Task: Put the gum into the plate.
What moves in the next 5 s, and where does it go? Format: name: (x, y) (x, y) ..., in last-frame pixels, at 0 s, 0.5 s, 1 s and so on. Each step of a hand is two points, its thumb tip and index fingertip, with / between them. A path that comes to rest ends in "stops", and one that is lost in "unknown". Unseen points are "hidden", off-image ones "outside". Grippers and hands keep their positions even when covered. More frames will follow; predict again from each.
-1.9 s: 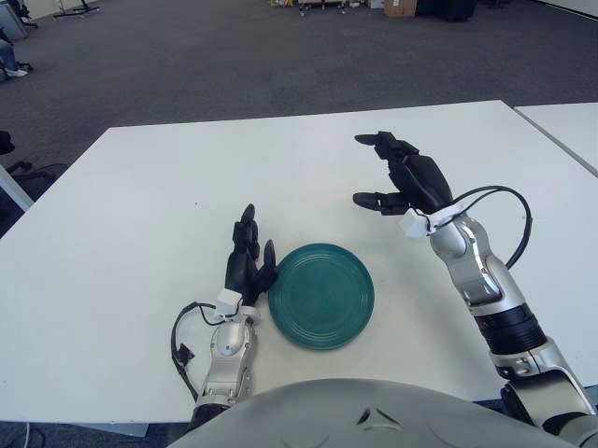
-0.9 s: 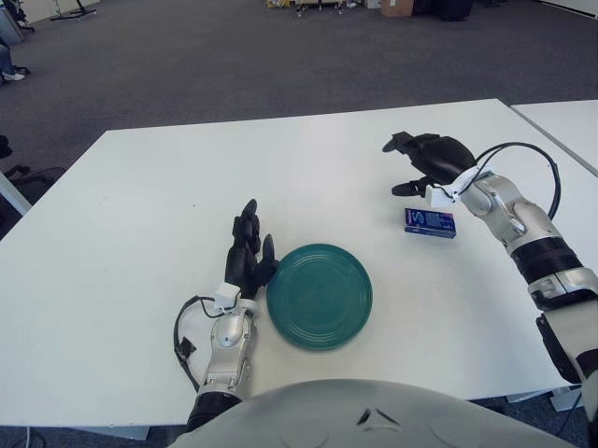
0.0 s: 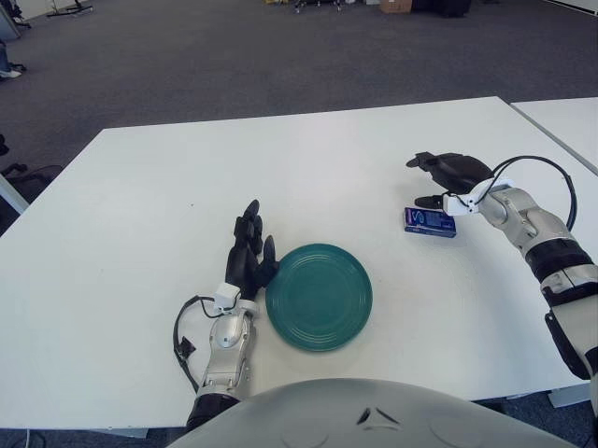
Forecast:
right robot hand: (416, 202)/(407, 164) (423, 217)/(414, 180) (429, 231)/(417, 193) (436, 240)/(422, 202) (442, 244)/(427, 204) (454, 247)/(438, 207) (459, 239)/(449, 200) (460, 235)/(456, 200) (458, 232)/(460, 204) (457, 230)/(462, 206) (457, 225)/(452, 199)

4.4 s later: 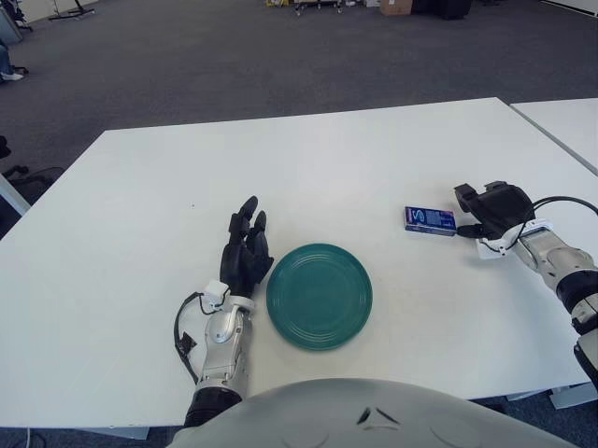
left robot hand: (262, 232)/(255, 197) (262, 233)/(257, 197) (263, 233)/(258, 198) (263, 233)/(260, 198) (263, 232)/(261, 199) stops
right robot hand: (457, 231)/(463, 207) (457, 226)/(454, 200) (458, 222)/(444, 193) (458, 217)/(435, 186) (437, 222)/(418, 187) (416, 226)/(401, 188) (412, 230)/(405, 192) (413, 234)/(414, 196) (413, 238)/(422, 200) (417, 232)/(430, 200) (420, 227)/(437, 200)

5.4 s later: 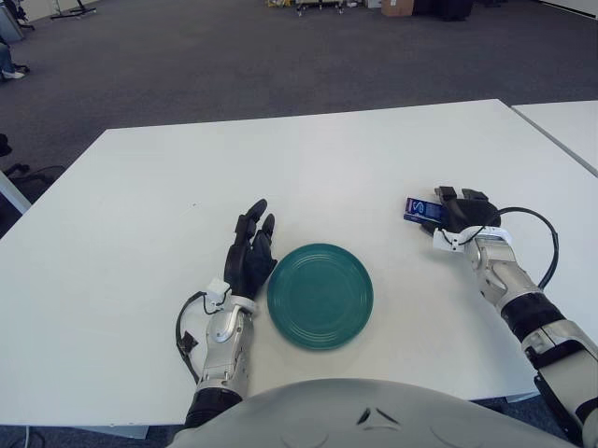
blue gum pack: (429, 215) (431, 215) (432, 215) (431, 217) (429, 219) (428, 216) (426, 210) (419, 189) (398, 181) (373, 199) (348, 223)
left robot hand: (261, 231)/(264, 201) (261, 229)/(264, 199) (260, 228)/(263, 198) (258, 230)/(261, 198) (254, 235)/(258, 201) (254, 236)/(258, 202) (253, 237)/(257, 204) (249, 238)/(257, 205) (243, 242)/(256, 209) (240, 245)/(254, 211) (237, 248)/(253, 213)
right robot hand: (422, 224)/(439, 200) (426, 229)/(438, 200) (431, 233)/(439, 201) (432, 234)/(440, 204) (430, 234)/(438, 205) (428, 231)/(436, 203) (426, 226)/(433, 196) (420, 205)/(424, 171) (400, 199)/(401, 161) (378, 218)/(373, 180) (356, 242)/(345, 203)

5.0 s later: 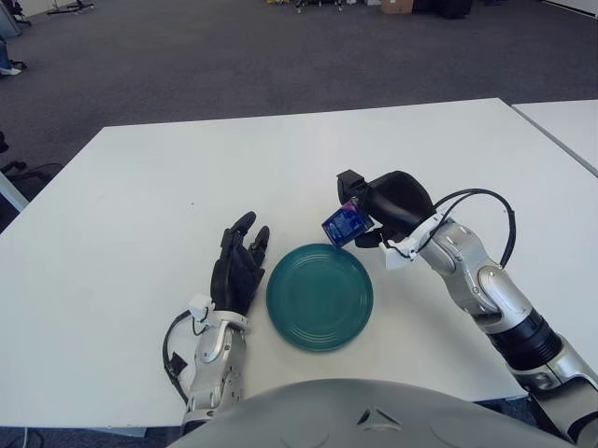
blue gum pack: (348, 223) (344, 243) (340, 263) (336, 283) (337, 285) (335, 283) (335, 281) (345, 289) (351, 291) (350, 286) (350, 286)
left robot hand: (237, 248)/(253, 213) (240, 248)/(255, 213) (243, 248)/(258, 214) (246, 247)/(260, 215) (254, 250)/(263, 216) (255, 251)/(263, 215) (254, 251)/(261, 214) (254, 251)/(261, 215) (253, 251)/(260, 216) (252, 253)/(259, 219) (249, 261)/(257, 227)
right robot hand: (356, 242)/(345, 203) (353, 263)/(338, 223) (350, 283)/(332, 242) (348, 304)/(325, 261) (347, 297)/(323, 244) (339, 292)/(308, 224) (337, 287)/(308, 217) (339, 272)/(317, 202) (353, 248)/(340, 190) (372, 225)/(367, 187) (385, 217)/(379, 197)

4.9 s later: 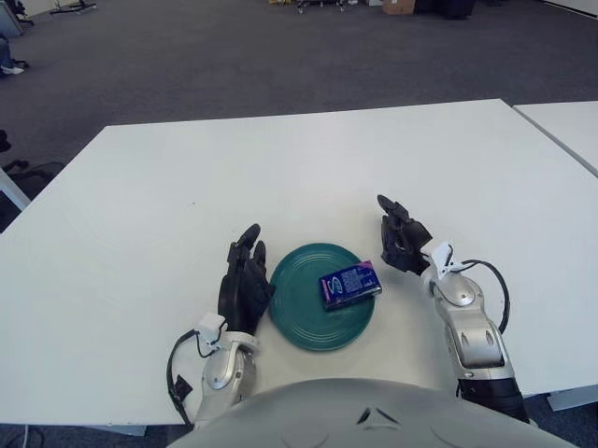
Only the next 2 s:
left robot hand: (251, 259)/(258, 225) (242, 268)/(251, 233) (244, 271)/(247, 235) (246, 274)/(243, 238) (247, 275)/(240, 239)
right robot hand: (385, 217)/(378, 196) (385, 219)/(383, 202) (379, 226)/(378, 203) (373, 233)/(373, 204) (370, 237)/(370, 204)

